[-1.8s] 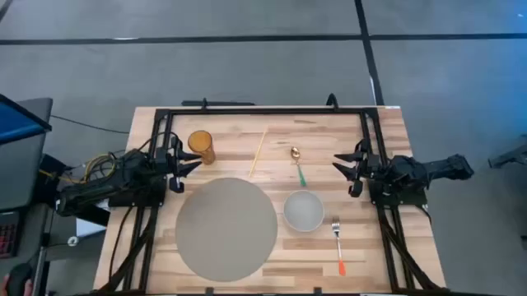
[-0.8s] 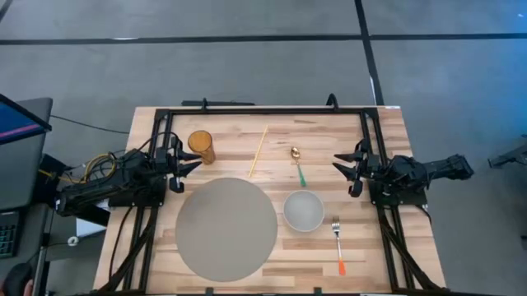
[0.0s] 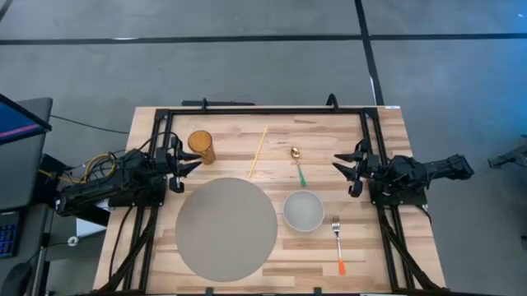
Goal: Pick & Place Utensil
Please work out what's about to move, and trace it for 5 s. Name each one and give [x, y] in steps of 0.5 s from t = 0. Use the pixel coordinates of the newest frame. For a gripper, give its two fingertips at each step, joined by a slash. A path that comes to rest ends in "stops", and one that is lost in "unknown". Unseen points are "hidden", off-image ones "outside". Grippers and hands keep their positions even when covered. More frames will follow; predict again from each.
robot's left gripper: [201, 157]/[202, 162] [201, 157]/[202, 162] [201, 157]/[202, 162] [201, 157]/[202, 162] [201, 157]/[202, 162] [201, 157]/[202, 162] [201, 157]/[202, 162] [201, 157]/[201, 162] [199, 155]/[199, 160] [194, 153]/[194, 158] [218, 161]/[217, 165]

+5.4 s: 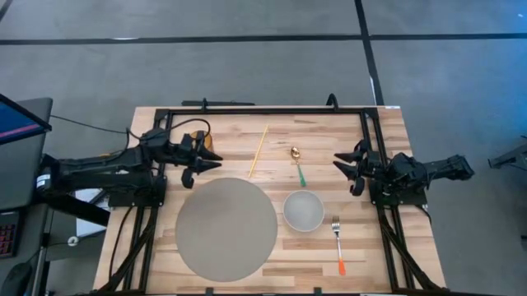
robot's right gripper: [333, 161]/[335, 155] [340, 143]/[342, 138] [347, 142]/[348, 136] [335, 156]/[335, 149] [291, 187]/[292, 180] [285, 213]/[287, 209] [285, 220]/[287, 215] [287, 224]/[289, 220] [287, 221]/[289, 217] [291, 222]/[292, 219] [290, 225]/[290, 224]

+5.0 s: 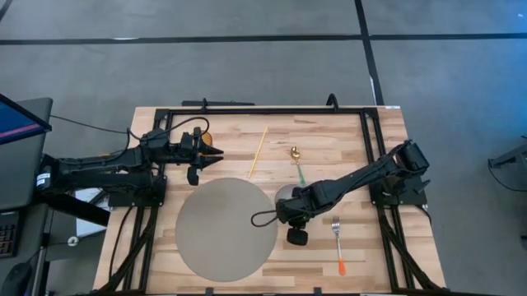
grey bowl: [295, 206] [257, 220] [236, 228] [231, 229] stops
robot's right gripper: [290, 225]/[290, 224] [261, 233]/[261, 232] [251, 242]/[251, 242] [246, 238]/[246, 237] [246, 239]/[242, 236] [247, 242]/[243, 237] [277, 202]/[277, 199] [297, 176]/[298, 174] [296, 171]/[299, 168] [296, 167]/[299, 165] [297, 167]/[299, 166]

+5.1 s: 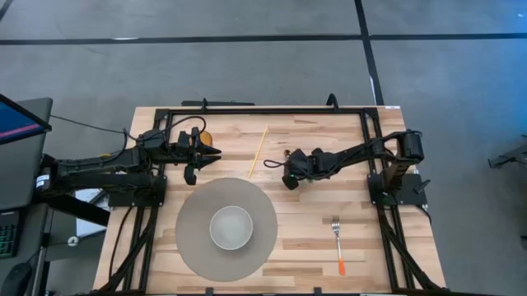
gold spoon with green handle: [298, 166] [283, 183] [259, 210] [253, 222] [247, 221] [240, 225] stops
robot's right gripper: [297, 168]/[298, 167] [281, 182]/[281, 182] [257, 226]/[257, 226] [254, 222]/[254, 222] [250, 224]/[250, 222] [248, 222]/[248, 219] [266, 203]/[266, 199] [296, 207]/[297, 204] [323, 207]/[325, 205] [341, 223]/[344, 222] [332, 236]/[335, 235]

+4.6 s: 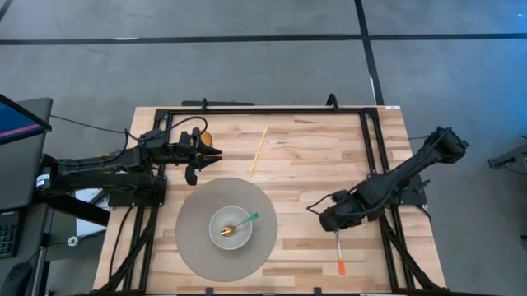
fork with orange handle: [338, 246] [338, 246] [338, 246] [339, 245] [336, 239] [317, 208] [295, 162] [273, 152] [251, 143] [242, 139] [241, 138]
robot's left gripper: [222, 153]/[221, 157] [222, 153]/[221, 157] [222, 153]/[221, 157] [222, 153]/[221, 157] [222, 152]/[221, 157] [222, 152]/[221, 157] [221, 151]/[221, 155] [233, 158]/[233, 162] [242, 150]/[242, 155] [240, 144]/[242, 148] [240, 144]/[241, 148]
robot's right gripper: [341, 228]/[344, 227] [334, 238]/[336, 237] [338, 247]/[341, 247] [337, 242]/[339, 242] [335, 240]/[335, 239] [313, 196]/[313, 195] [288, 148]/[289, 148] [248, 148]/[248, 148] [240, 142]/[240, 142] stops

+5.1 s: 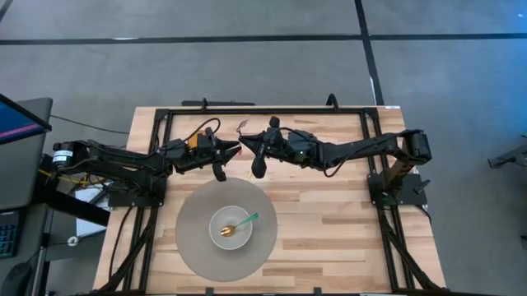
fork with orange handle: [240, 137] [240, 138] [240, 138] [240, 140] [235, 150] [226, 187] [209, 231] [207, 238] [210, 230] [214, 223] [213, 226]
robot's left gripper: [240, 143]/[241, 148] [240, 145]/[241, 146] [241, 145]/[241, 146] [241, 147]/[241, 147] [236, 150]/[236, 150] [218, 197]/[218, 197] [197, 236]/[197, 236] [193, 242]/[194, 242] [196, 235]/[196, 235] [203, 225]/[203, 225] [200, 231]/[202, 231]
robot's right gripper: [238, 139]/[239, 139] [238, 141]/[238, 140] [238, 141]/[238, 140] [237, 145]/[238, 142] [243, 147]/[246, 140] [259, 147]/[262, 139] [263, 150]/[266, 143] stops

